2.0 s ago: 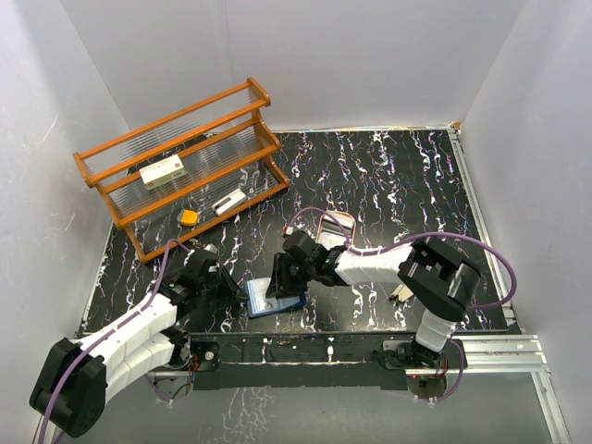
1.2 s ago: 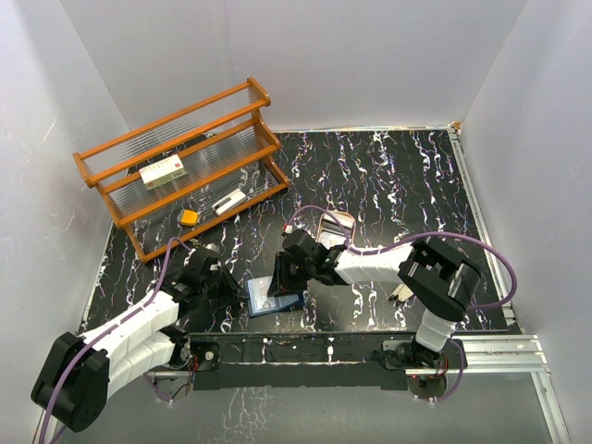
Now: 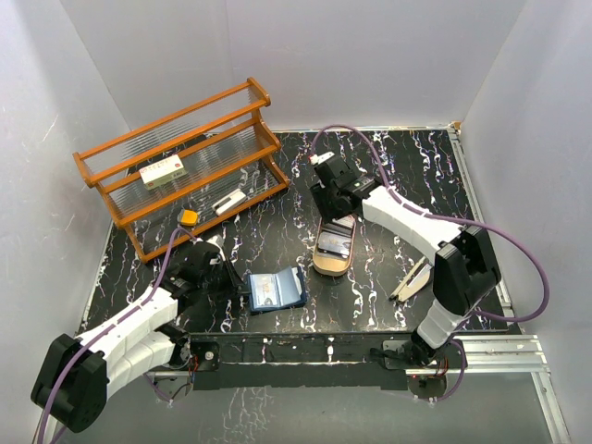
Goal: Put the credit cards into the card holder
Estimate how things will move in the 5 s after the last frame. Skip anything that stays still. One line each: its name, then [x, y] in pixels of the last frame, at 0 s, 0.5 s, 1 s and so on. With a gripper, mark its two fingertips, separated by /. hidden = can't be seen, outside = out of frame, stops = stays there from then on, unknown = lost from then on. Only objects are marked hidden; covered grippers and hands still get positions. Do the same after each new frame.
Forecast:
robot's left gripper: [248, 290]/[250, 289] [250, 290]/[252, 289] [252, 289]/[254, 288] [252, 289]/[254, 289] [252, 289]/[254, 288] [251, 292]/[253, 291] [251, 292]/[253, 291] [251, 292]/[253, 292] [251, 293]/[253, 292] [247, 290]/[255, 286] [247, 270]/[259, 263]
robot's right gripper: [327, 217]/[342, 210] [335, 216]/[351, 205] [336, 221]/[349, 210] [336, 225]/[348, 212] [335, 226]/[347, 212] [336, 226]/[348, 212] [340, 222]/[347, 214] [343, 221]/[346, 216] [343, 223]/[345, 221] [343, 226]/[345, 224] [338, 221]/[340, 219]

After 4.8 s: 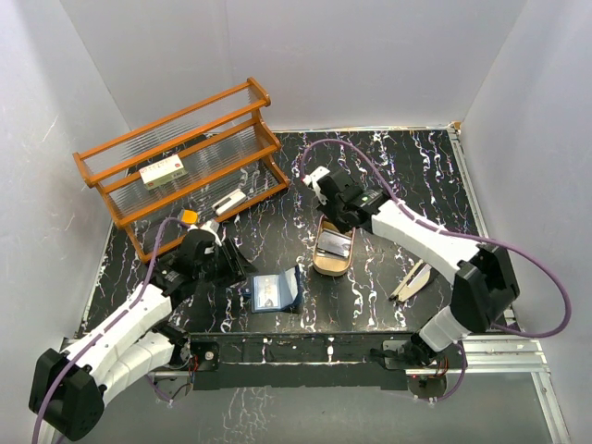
grey card with black stripe: hidden [314, 228] [289, 243] [284, 241] [284, 244] [286, 250] [286, 255] [285, 259] [279, 269] [269, 278] [263, 280]
robot's left gripper: [246, 276]/[257, 270] [256, 260]/[270, 251] [266, 243]/[275, 234] [273, 238]/[276, 234] [274, 239]/[274, 238] [280, 245]/[280, 244] [279, 249]/[279, 248] [275, 256]/[276, 256] [270, 265]/[271, 265] [259, 276]/[260, 275] [255, 278]/[256, 277]
robot's right gripper: [341, 223]/[344, 221] [321, 230]/[323, 228] [298, 244]/[300, 243] [291, 241]/[292, 240] [292, 250]/[293, 249] [293, 257]/[294, 256] [294, 260]/[295, 260] [294, 263]/[295, 262] [294, 262]/[300, 261] [304, 266]/[315, 266] [286, 271]/[295, 270]

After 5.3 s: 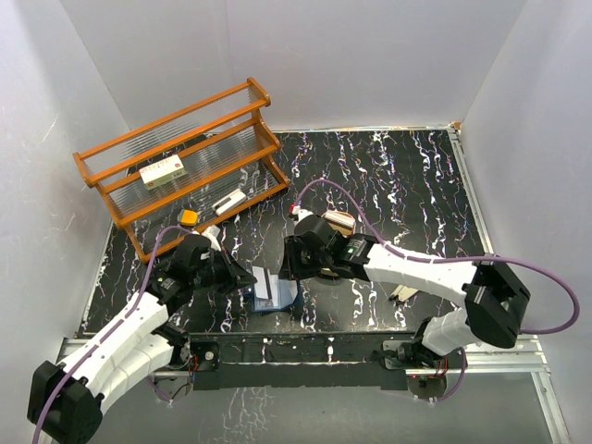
grey card with black stripe: [263, 282] [267, 283] [271, 285] [271, 289] [270, 292] [271, 293] [272, 292] [272, 291] stops
robot's left gripper: [255, 279]/[256, 279] [260, 279]/[261, 278] [264, 282]/[265, 281] [267, 285]/[267, 285] [264, 289]/[264, 289] [263, 293]/[264, 293] [263, 290]/[264, 289] [264, 288]/[265, 287] [263, 287]/[264, 286] [266, 288]/[267, 287] [268, 288]/[269, 287]
robot's right gripper: [279, 275]/[284, 275] [280, 274]/[284, 273] [289, 275]/[293, 274] [294, 278]/[298, 277] [298, 280]/[302, 279] stops

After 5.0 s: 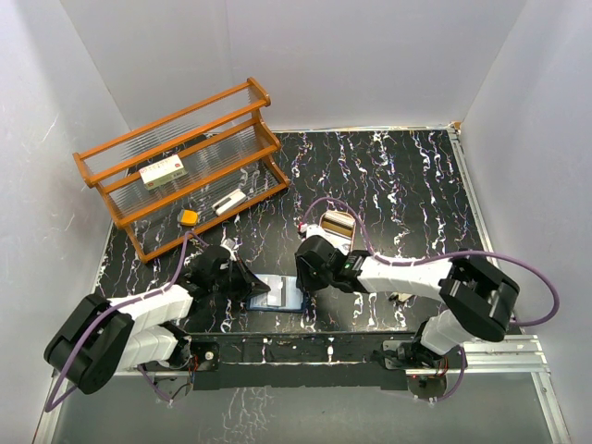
robot's left gripper: [268, 288]/[269, 287] [270, 288]/[270, 287] [276, 288]/[277, 287] [277, 285]/[283, 281] [261, 277]/[272, 270] [252, 277]/[262, 269] stops
robot's right gripper: [297, 284]/[304, 282] [303, 290]/[312, 289] [298, 288]/[305, 288] [300, 286]/[307, 286] [297, 280]/[306, 280] [278, 273]/[288, 273] [272, 279]/[279, 279] [273, 284]/[276, 284] stops

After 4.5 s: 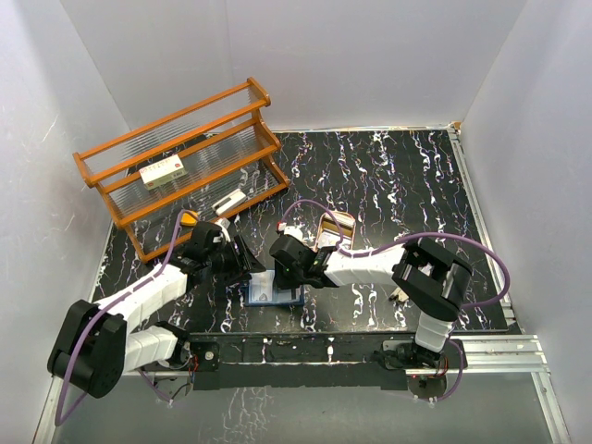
robot's left gripper: [251, 276]/[263, 268] [250, 278]/[264, 270] [250, 280]/[263, 272] [254, 277]/[266, 269] [252, 277]/[264, 268] [250, 273]/[263, 264] [249, 277]/[263, 269] [250, 279]/[264, 270] [254, 277]/[267, 268] [261, 277]/[272, 267] [269, 282]/[280, 271]

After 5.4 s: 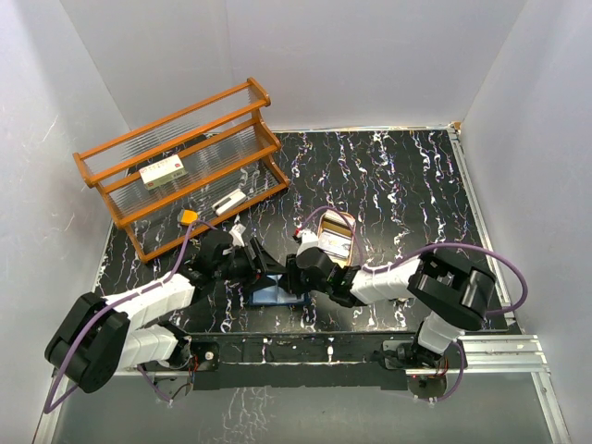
gold card: [338, 227] [338, 227] [338, 227] [338, 227] hidden hidden hidden hidden hidden hidden [322, 221]
robot's left gripper: [276, 282]/[287, 271] [277, 282]/[288, 271] [283, 280]/[294, 269] [276, 278]/[290, 268] [257, 280]/[274, 273] [252, 280]/[271, 274] [253, 279]/[272, 274] [253, 279]/[271, 274] [251, 282]/[269, 277] [247, 286]/[265, 280] [244, 288]/[263, 282]
robot's right gripper: [278, 283]/[283, 281] [287, 281]/[293, 279] [308, 271]/[317, 269] [317, 247]/[330, 243] [328, 228]/[345, 220] [334, 225]/[349, 214] [339, 224]/[349, 215] [342, 221]/[349, 215] [344, 219]/[348, 216] [345, 219]/[347, 218] [336, 220]/[338, 219]

